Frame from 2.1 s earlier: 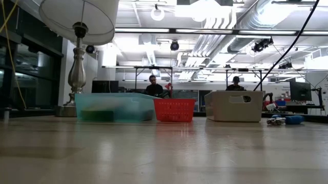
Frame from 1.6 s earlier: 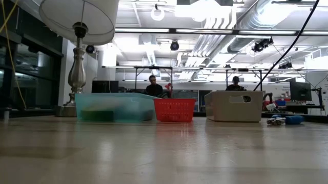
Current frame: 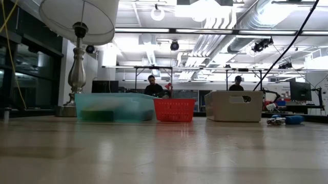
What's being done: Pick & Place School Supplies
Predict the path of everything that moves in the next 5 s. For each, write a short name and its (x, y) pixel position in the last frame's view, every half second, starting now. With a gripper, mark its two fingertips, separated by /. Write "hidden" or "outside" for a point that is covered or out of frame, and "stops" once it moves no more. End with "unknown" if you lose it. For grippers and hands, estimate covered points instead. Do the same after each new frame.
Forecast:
blue-handled pliers: hidden hidden hidden (193, 8) (208, 45) (225, 72) (230, 85) (234, 99) (234, 101) (234, 103) (234, 105)
robot's right gripper: outside outside outside outside/(211, 1) (218, 37)/(221, 39) (233, 64)/(236, 63) (236, 89)/(239, 87) (238, 102)/(241, 99) (235, 105)/(239, 101) (231, 108)/(235, 105) (227, 101)/(232, 99)

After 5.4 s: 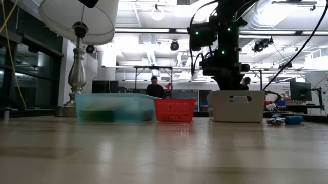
robot's right gripper: (226, 98)/(231, 96) (227, 98)/(232, 96) (233, 82)/(238, 81) (260, 65)/(260, 67) (277, 63)/(279, 63) (308, 86)/(304, 84) (304, 108)/(297, 105) (286, 90)/(281, 89) (290, 103)/(285, 101) (292, 109)/(287, 107) (299, 109)/(291, 108)

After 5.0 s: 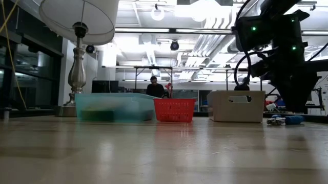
blue-handled metal hole punch: (286, 120) (286, 120) (286, 120) (286, 120) (286, 120) (286, 120) (289, 120) (293, 118) (297, 116) (292, 99) (265, 77)
robot's right gripper: (299, 109)/(291, 108) (290, 105)/(279, 104) (302, 113)/(290, 111) (295, 118)/(284, 116) (296, 122)/(286, 120) (299, 124)/(288, 122) (297, 124)/(292, 123) (297, 124)/(294, 123) (304, 118)/(301, 117) (297, 102)/(294, 102) (269, 80)/(268, 80)

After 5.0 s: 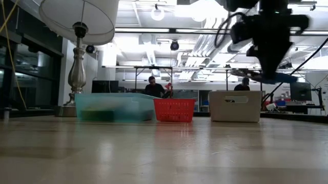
blue-handled metal hole punch: (265, 77) (238, 74) (227, 76) (224, 86) (225, 87) (229, 89) (233, 96) (231, 101) hidden hidden hidden
robot's right gripper: (269, 80)/(268, 80) (236, 76)/(237, 76) (218, 74)/(220, 74) (218, 86)/(220, 87) (218, 89)/(220, 89) (222, 89)/(225, 90) (228, 94)/(230, 94) (220, 99)/(222, 99) (221, 107)/(224, 107) (222, 107)/(228, 108) (221, 107)/(229, 108)

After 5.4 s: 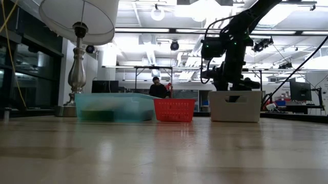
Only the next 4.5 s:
robot's left gripper: outside outside outside outside outside outside outside (111, 12)/(105, 3) (101, 28)/(95, 20) (100, 38)/(95, 31)
robot's right gripper: (221, 106)/(228, 107) (218, 88)/(224, 90) (213, 65)/(218, 70) (214, 38)/(217, 45) (218, 26)/(219, 34) outside/(216, 6) (231, 2)/(229, 12) (257, 6)/(251, 18) (269, 30)/(263, 40) (278, 35)/(271, 45)

